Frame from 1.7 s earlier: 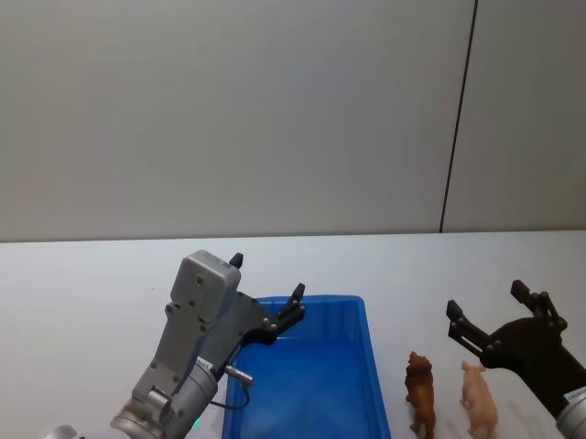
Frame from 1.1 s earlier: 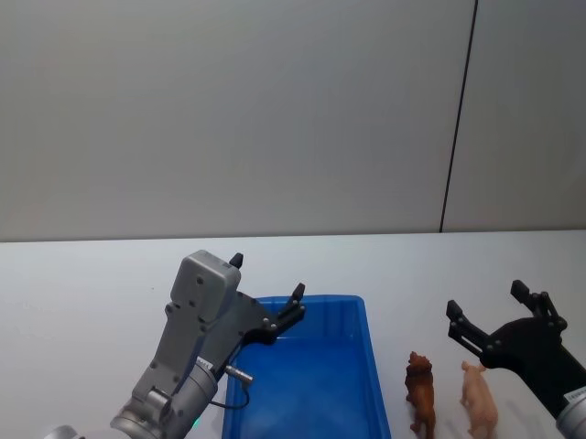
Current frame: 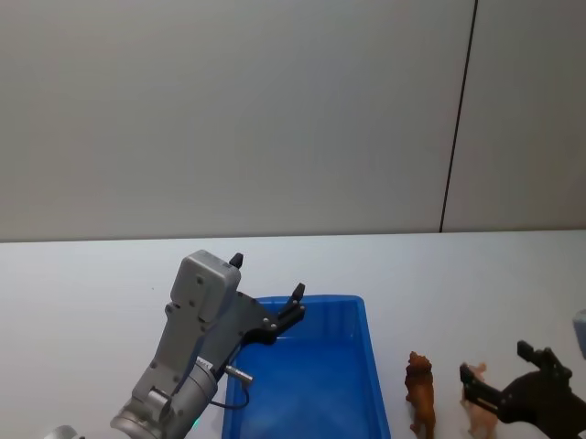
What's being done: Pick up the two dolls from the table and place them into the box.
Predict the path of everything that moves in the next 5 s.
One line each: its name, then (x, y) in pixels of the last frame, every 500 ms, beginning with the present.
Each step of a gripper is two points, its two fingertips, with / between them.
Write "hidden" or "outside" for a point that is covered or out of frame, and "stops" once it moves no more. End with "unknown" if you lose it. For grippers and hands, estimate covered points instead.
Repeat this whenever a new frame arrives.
pink toy pig: (479, 402) (479, 402) (479, 402) (473, 370) (468, 338) (405, 353) (329, 379) (279, 396) stops
robot's right gripper: (464, 372)/(518, 348) (458, 403)/(510, 379) (460, 419)/(495, 404) (471, 412)/(490, 405) (465, 367)/(485, 359) (412, 325)/(430, 315) (341, 336)/(364, 319) (324, 347)/(366, 316) (369, 351)/(416, 322) (398, 373)/(446, 349) (402, 388)/(442, 372)

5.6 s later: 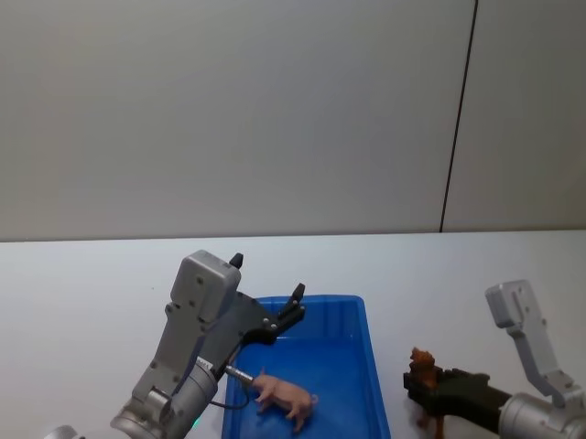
brown toy lion: (427, 390) (418, 349) (363, 313) (287, 370) stops
robot's left gripper: (238, 255)/(297, 284) (238, 255)/(297, 284) (238, 255)/(297, 284) (238, 255)/(297, 284) (238, 255)/(297, 284) (237, 256)/(296, 285) (194, 279)/(255, 305) (138, 344)/(201, 366) (128, 393)/(189, 414) (133, 408)/(192, 428) (141, 413)/(177, 425)
robot's right gripper: (408, 379)/(428, 373) (396, 339)/(417, 331) (341, 304)/(362, 294) (303, 318)/(341, 298) (342, 328)/(387, 303) (386, 342)/(431, 316) (400, 348)/(445, 321) (404, 349)/(449, 321) stops

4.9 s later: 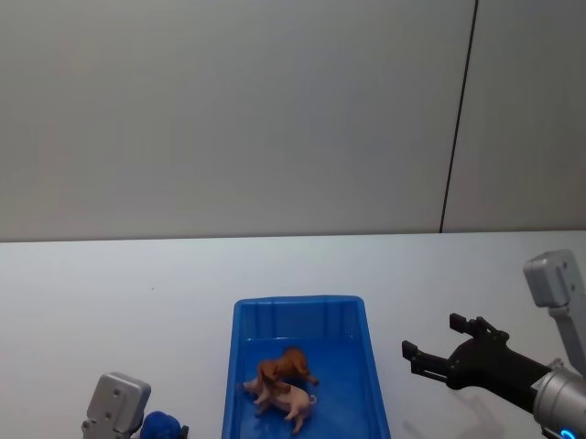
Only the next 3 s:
small blue toy figure: (160, 430) (166, 401) (211, 328) (270, 293) (293, 322) (315, 352) (329, 370)
robot's left gripper: (138, 414)/(181, 428) (150, 384)/(180, 395) (199, 310)/(223, 322) (264, 274)/(282, 285) (282, 279)/(311, 298) (273, 266)/(325, 300) (264, 247)/(319, 281)

